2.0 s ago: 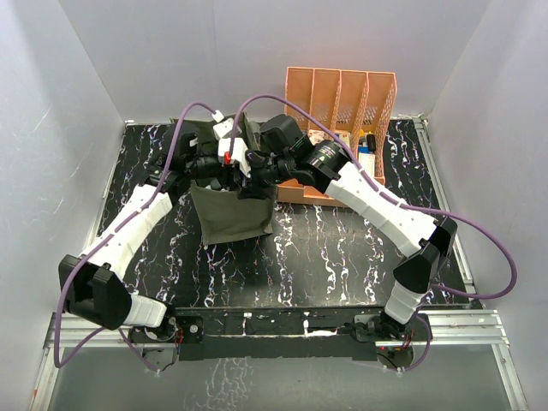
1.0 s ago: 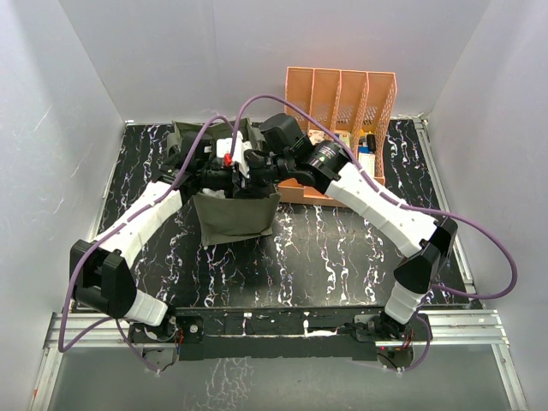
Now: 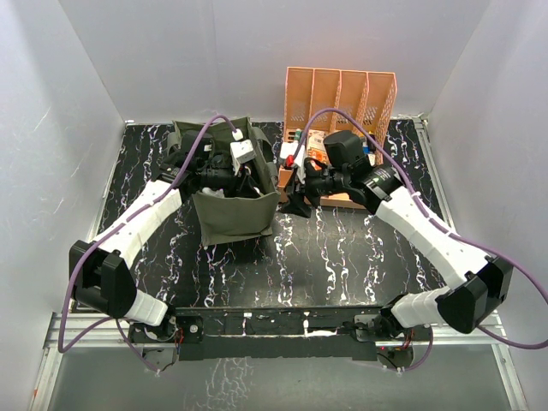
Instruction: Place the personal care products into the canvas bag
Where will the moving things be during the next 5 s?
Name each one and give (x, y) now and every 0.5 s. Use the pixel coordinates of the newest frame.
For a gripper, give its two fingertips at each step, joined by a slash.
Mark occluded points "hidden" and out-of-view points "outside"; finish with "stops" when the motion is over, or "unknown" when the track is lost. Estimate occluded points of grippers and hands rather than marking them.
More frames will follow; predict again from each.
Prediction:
cream pump bottle: (255, 193) (255, 193) (255, 192) hidden hidden hidden hidden hidden hidden (241, 176) (241, 176)
robot's left gripper: (260, 191)/(262, 198) (258, 190)/(261, 197) (261, 191)/(263, 199) (263, 195)/(264, 203) (264, 202)/(264, 210) (263, 205)/(263, 213) (262, 198)/(263, 215) (259, 174)/(263, 197) (227, 133)/(244, 163) (136, 119)/(176, 130) (127, 131)/(167, 134)
robot's right gripper: (280, 209)/(284, 190) (273, 196)/(273, 193) (272, 193)/(272, 190) (270, 189)/(271, 186) (270, 189)/(271, 186) (269, 190)/(270, 187) (268, 190)/(268, 187) (268, 190)/(269, 186) (268, 194)/(271, 181) (317, 158)/(339, 139) (363, 128)/(398, 117)

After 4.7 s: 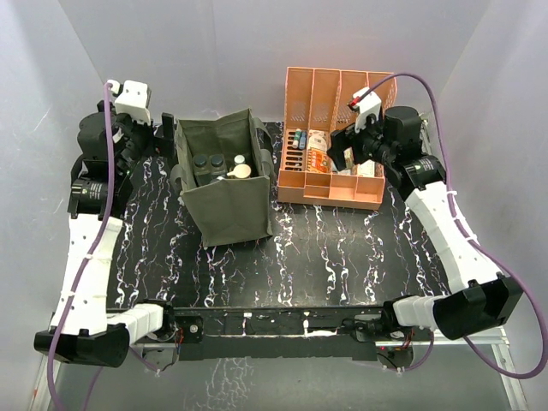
robot's left gripper: (133, 122)/(173, 129) (120, 132)/(160, 132) (107, 133)/(150, 131) (112, 142)/(154, 142) (115, 142)/(156, 143) (115, 142)/(156, 143) (112, 142)/(153, 141) (115, 142)/(156, 141) (116, 139)/(155, 133) (120, 140)/(157, 130) (122, 137)/(158, 128)
robot's right gripper: (329, 151)/(357, 134) (374, 124)/(411, 113) (380, 125)/(420, 113) (381, 129)/(421, 116) (380, 131)/(419, 118) (379, 131)/(419, 118) (379, 132)/(418, 118) (377, 133)/(416, 119) stops

